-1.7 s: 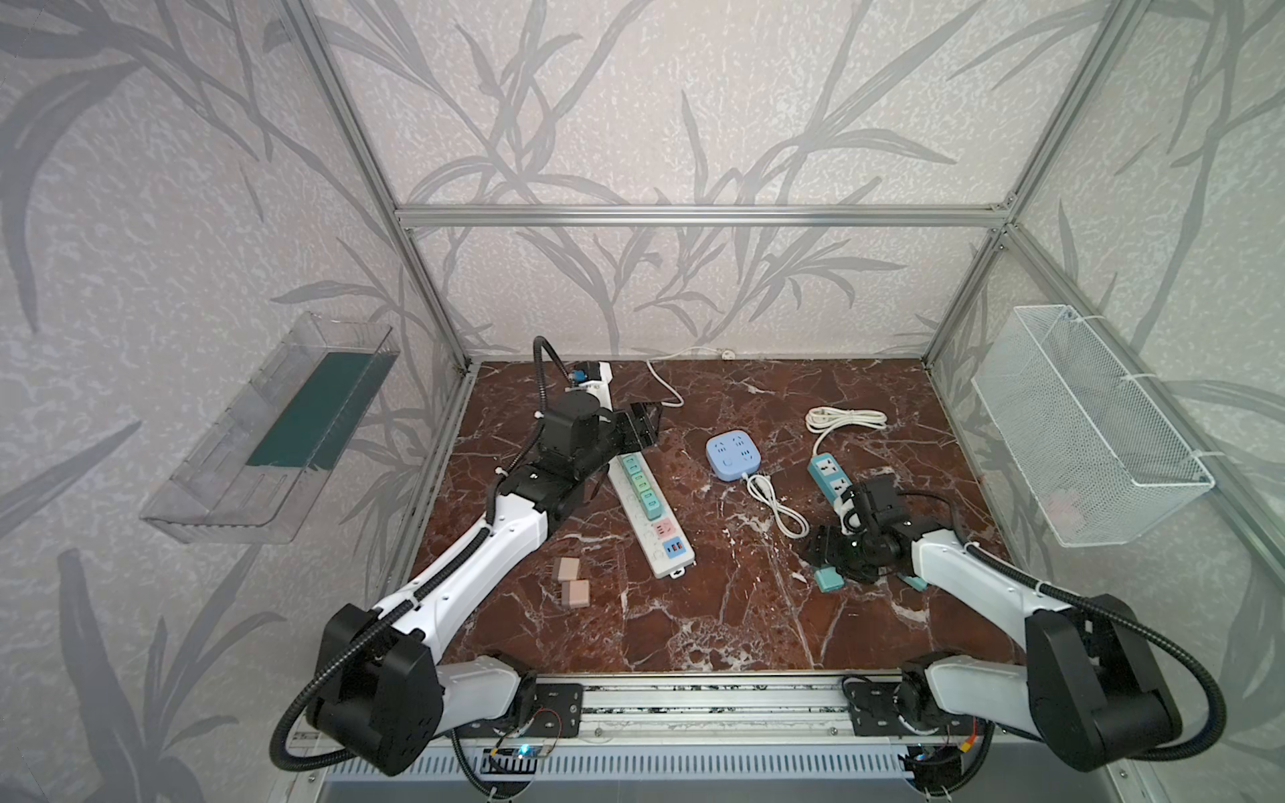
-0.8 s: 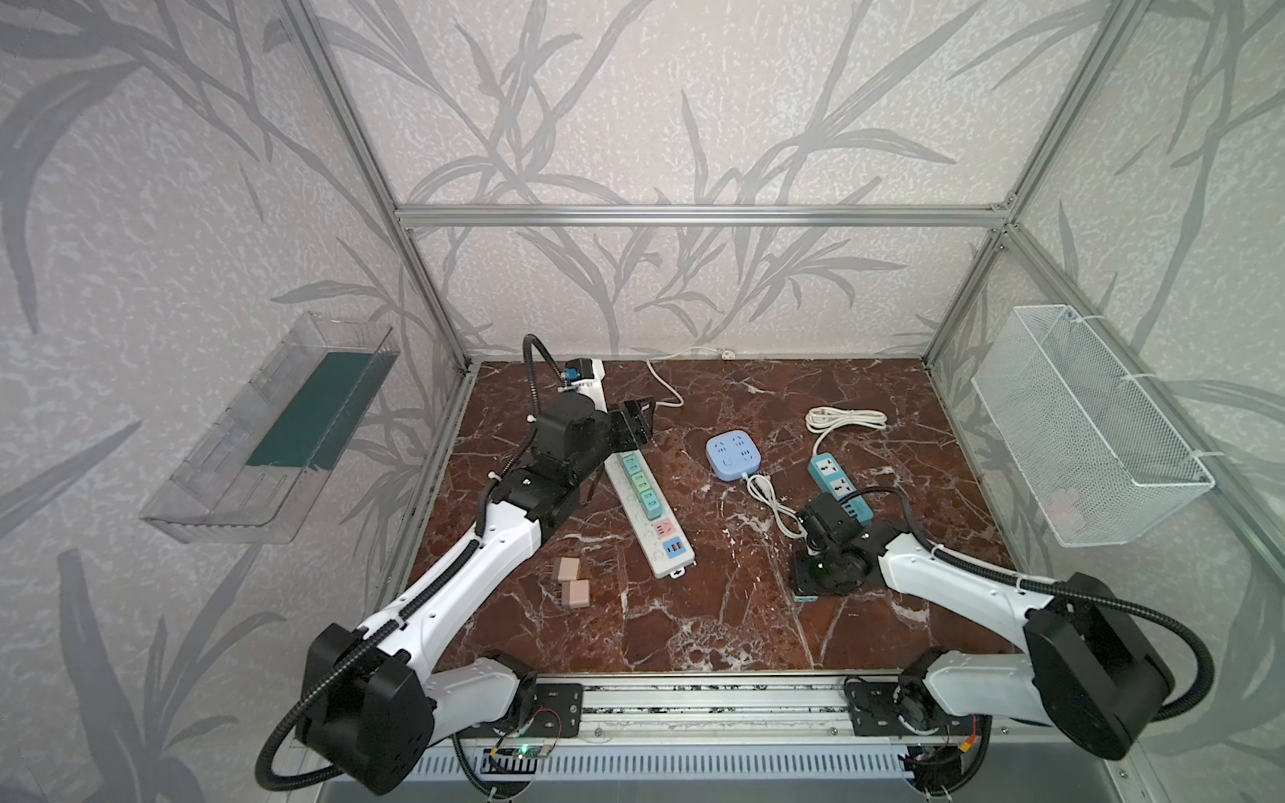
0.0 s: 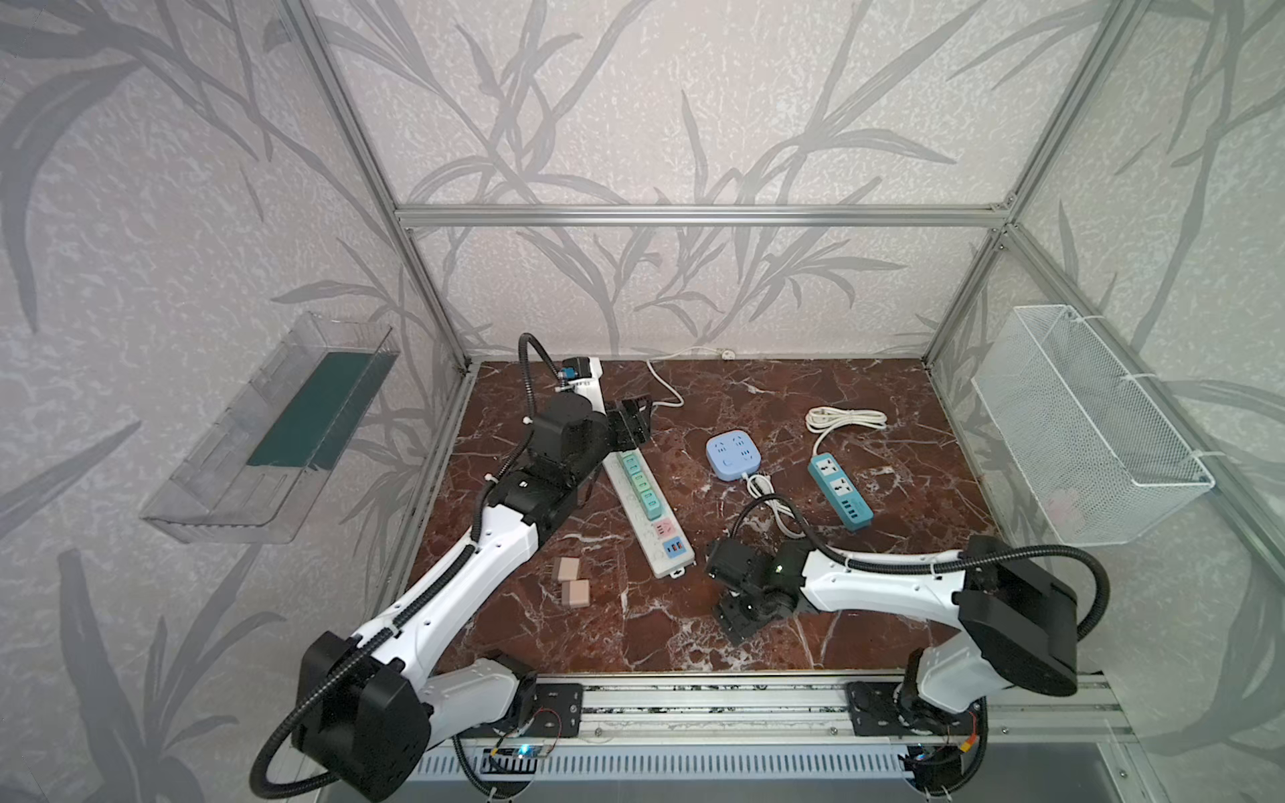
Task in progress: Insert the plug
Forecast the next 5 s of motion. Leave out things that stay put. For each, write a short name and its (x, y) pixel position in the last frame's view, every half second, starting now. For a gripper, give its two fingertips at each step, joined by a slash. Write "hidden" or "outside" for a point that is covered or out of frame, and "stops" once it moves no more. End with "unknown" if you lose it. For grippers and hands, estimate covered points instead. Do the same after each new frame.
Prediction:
robot's left gripper: (617, 406)/(649, 399) (619, 407)/(651, 400) (619, 413)/(661, 401) (626, 416)/(667, 408) (669, 504)/(713, 521) (710, 575)/(748, 600) (717, 590)/(749, 609) (728, 594)/(745, 604) (727, 537)/(744, 548) (720, 525)/(735, 540) (722, 525)/(737, 540)
robot's right gripper: (724, 628)/(753, 605) (762, 600)/(795, 583) (760, 563)/(798, 550) (792, 499)/(832, 497) (807, 486)/(843, 493) (805, 487)/(840, 494) (804, 487)/(838, 494) (804, 488)/(838, 495) (804, 479)/(823, 482) (733, 510)/(754, 501) (716, 538)/(725, 533)

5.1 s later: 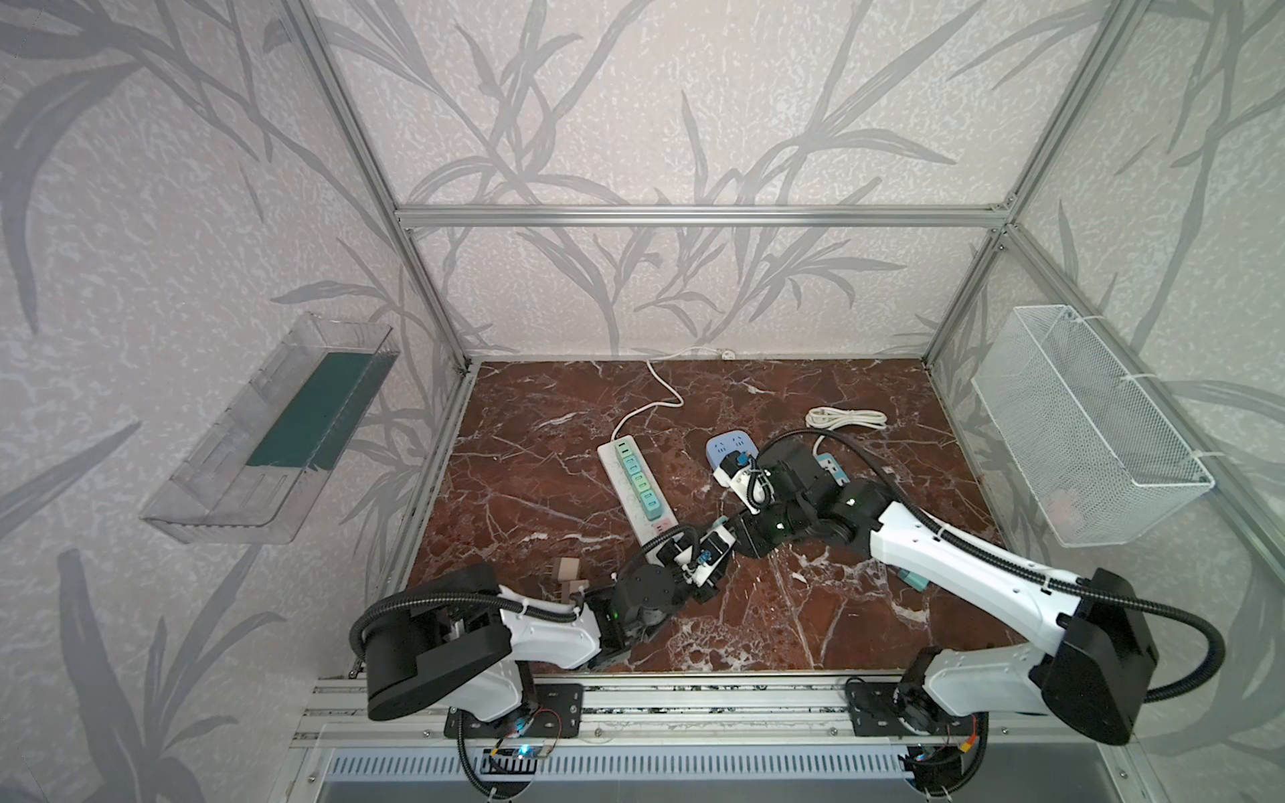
long white power strip: (646, 506) (646, 506) (646, 506) (646, 506) (646, 506) (646, 506) (646, 503) (645, 500) (627, 476) (616, 462) (616, 462)
robot's left gripper: (721, 526)/(736, 542) (655, 488)/(694, 500) (529, 489)/(568, 475) (529, 503)/(568, 490) (534, 503)/(573, 492) (536, 506)/(575, 495) (536, 506)/(575, 496) (536, 506)/(576, 496) (528, 507)/(567, 496) (523, 507)/(561, 495) (517, 504)/(554, 492)
robot's right gripper: (716, 539)/(723, 534) (709, 519)/(719, 514) (659, 522)/(670, 517) (660, 531)/(670, 527) (657, 526)/(668, 521) (657, 524)/(668, 519) (658, 526)/(669, 522) (658, 527)/(668, 522) (633, 495)/(644, 491) (612, 484)/(631, 475) (610, 464)/(634, 452)

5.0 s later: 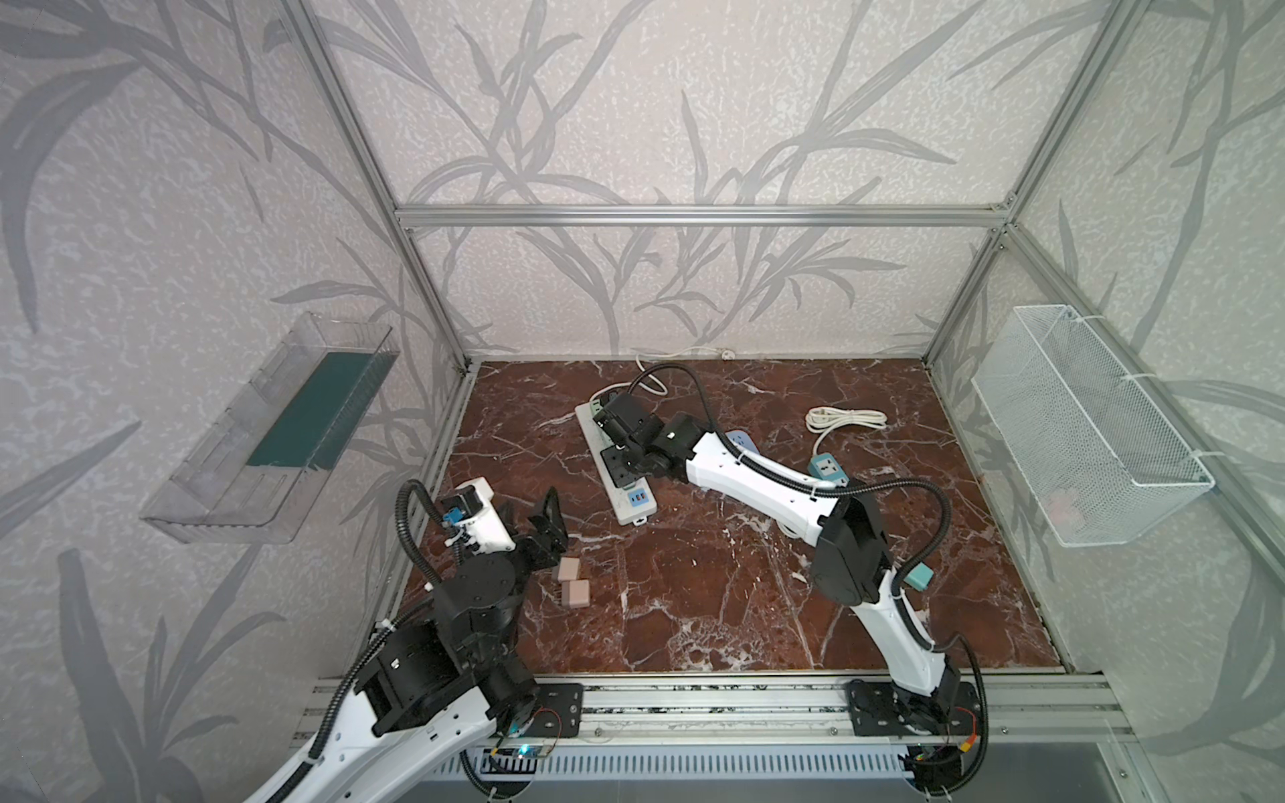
blue square power socket: (733, 454) (733, 454) (733, 454) (732, 454) (729, 462) (720, 491) (712, 520) (705, 544) stops
robot's left gripper: (517, 504)/(554, 492) (523, 502)/(562, 490) (529, 501)/(568, 490) (543, 497)/(583, 488) (555, 490)/(596, 483) (556, 490)/(596, 482) (571, 489)/(610, 482) (580, 494)/(618, 486) (554, 510)/(593, 495) (541, 561)/(578, 541) (548, 570)/(581, 555)
robot's right gripper: (610, 464)/(634, 452) (628, 466)/(650, 457) (629, 465)/(654, 454) (723, 423)/(757, 418) (705, 440)/(736, 437) (670, 491)/(695, 481) (703, 525)/(728, 508) (784, 535)/(784, 535) (754, 483)/(755, 483) (749, 481)/(775, 480) (749, 505)/(776, 503)

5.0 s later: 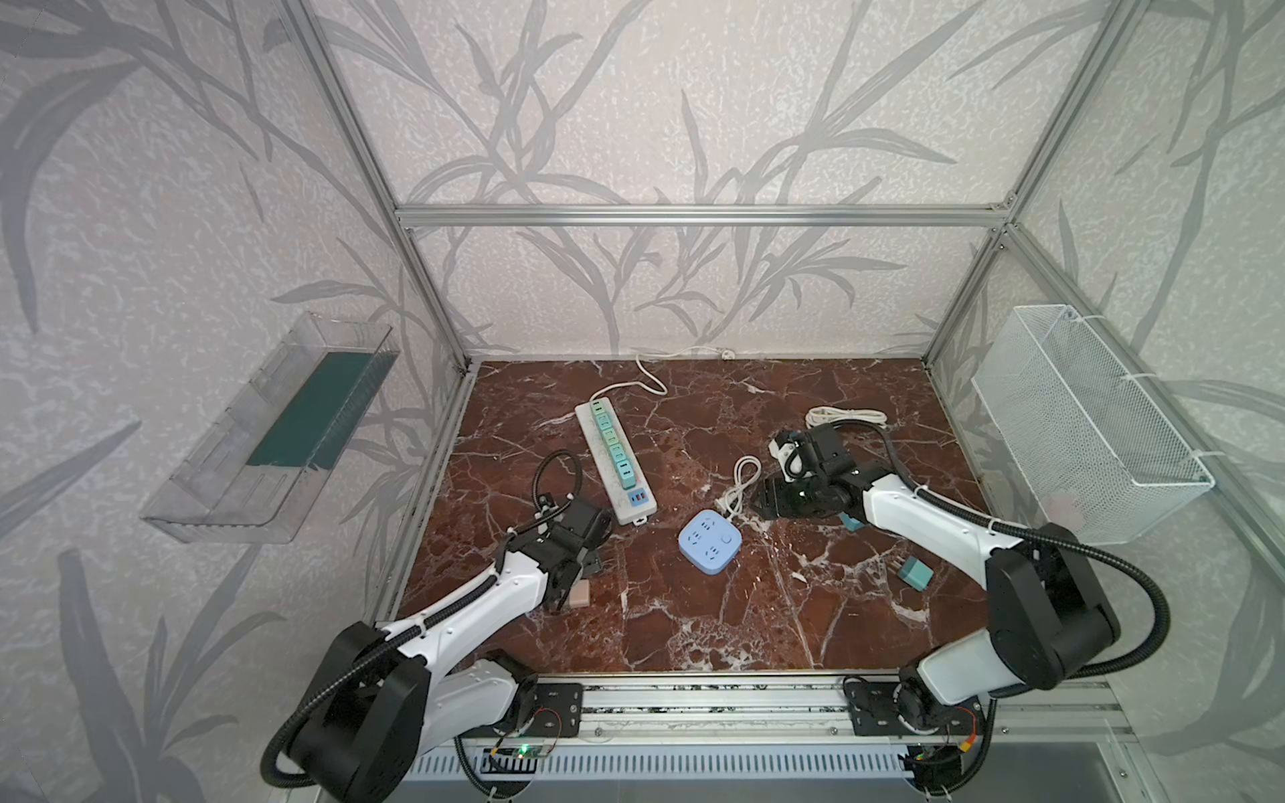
pink plug: hidden hidden hidden hidden hidden hidden (673, 502) (716, 511) (725, 510) (731, 500) hidden
robot's left gripper: (548, 570)/(581, 555) (562, 575)/(592, 564) (586, 547)/(615, 535) (556, 560)/(588, 547) (561, 559)/(587, 547) (570, 552)/(587, 544) (647, 499)/(665, 503) (713, 513)/(728, 529) (718, 512)/(732, 529) (681, 494)/(726, 530) (578, 508)/(627, 505)
robot's right gripper: (749, 505)/(776, 503) (749, 501)/(777, 499) (749, 501)/(777, 499) (747, 501)/(774, 499) (743, 500)/(769, 497) (743, 498)/(768, 495) (744, 499)/(751, 497) (736, 512)/(752, 502) (722, 517)/(725, 514) (732, 504)/(740, 499) (711, 533)/(719, 525)

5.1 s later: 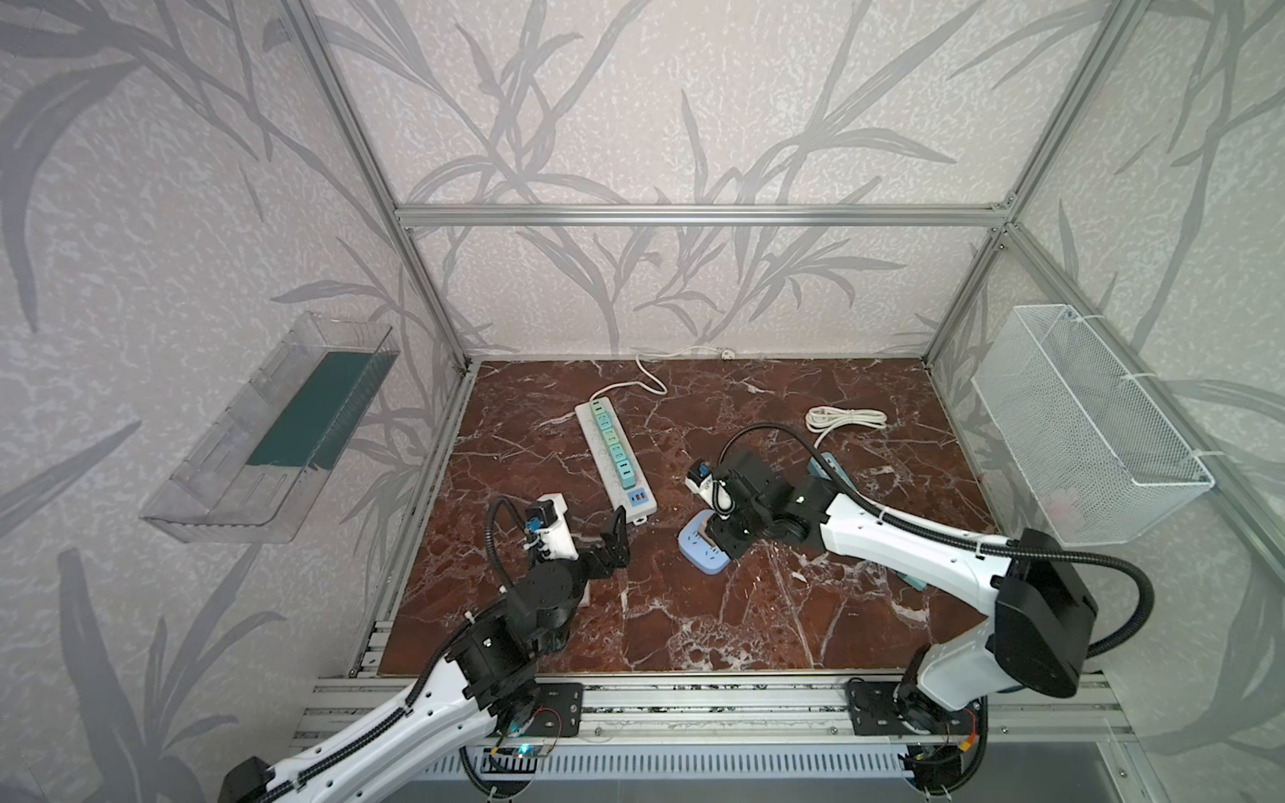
blue square power socket: (709, 540) (709, 540) (709, 540) (709, 540) (708, 539) (700, 532) (687, 521) stops
robot's left gripper: (575, 516)/(622, 511) (583, 531)/(630, 526) (585, 529)/(632, 525) (585, 529)/(632, 525) (584, 530)/(631, 525) (583, 529)/(631, 525) (587, 527)/(634, 524) (589, 527)/(635, 524) (575, 523)/(624, 516) (546, 539)/(598, 524) (556, 578)/(606, 561)
robot's right gripper: (708, 532)/(715, 524) (700, 528)/(707, 520) (703, 515)/(710, 507) (706, 518)/(713, 510) (705, 520)/(712, 512) (698, 514)/(705, 506) (684, 502)/(691, 495) (683, 510)/(690, 503) (688, 529)/(706, 511) (694, 504)/(719, 483) (705, 512)/(740, 485)

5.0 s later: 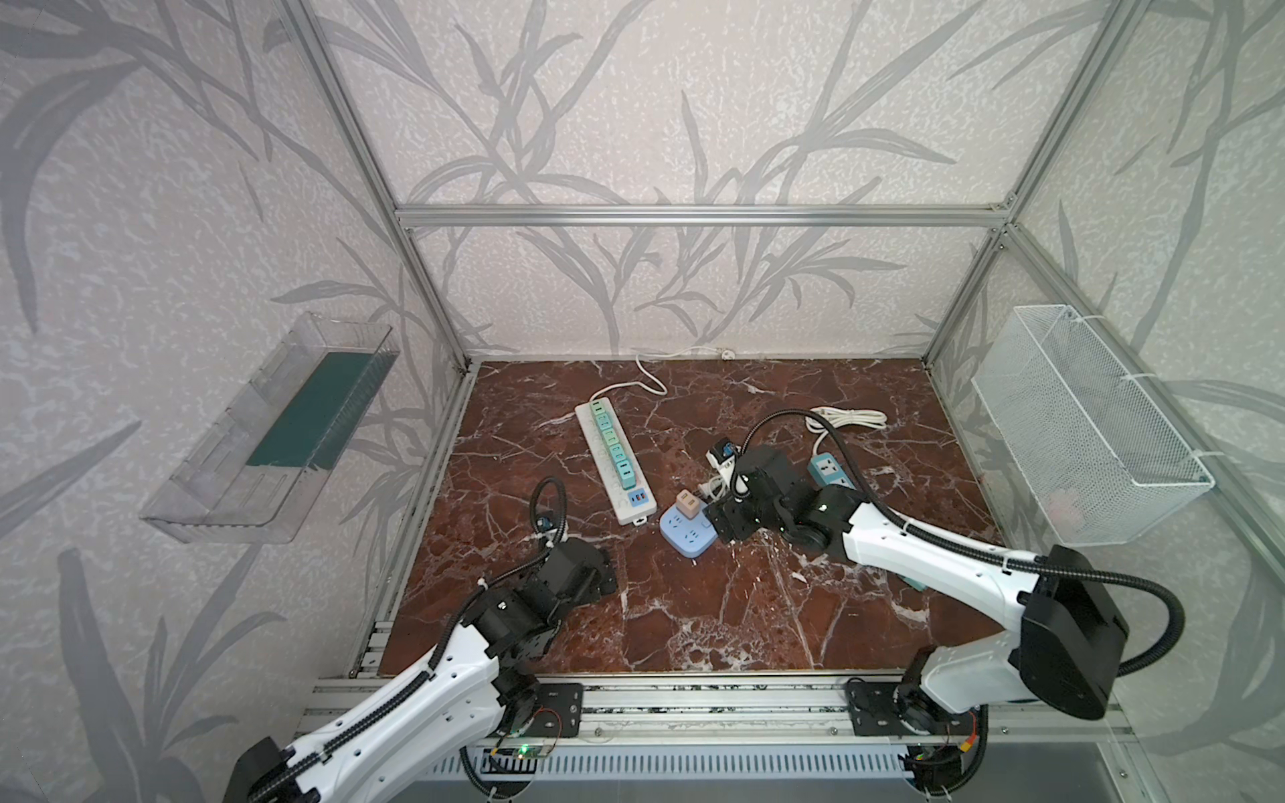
robot's left gripper: (556, 578)/(606, 561) (565, 594)/(607, 578) (577, 598)/(612, 579) (566, 612)/(606, 599) (580, 607)/(620, 595) (599, 585)/(638, 575) (590, 549)/(640, 539) (563, 564)/(610, 553) (571, 571)/(609, 564) (579, 575)/(609, 569) (584, 580)/(605, 577)

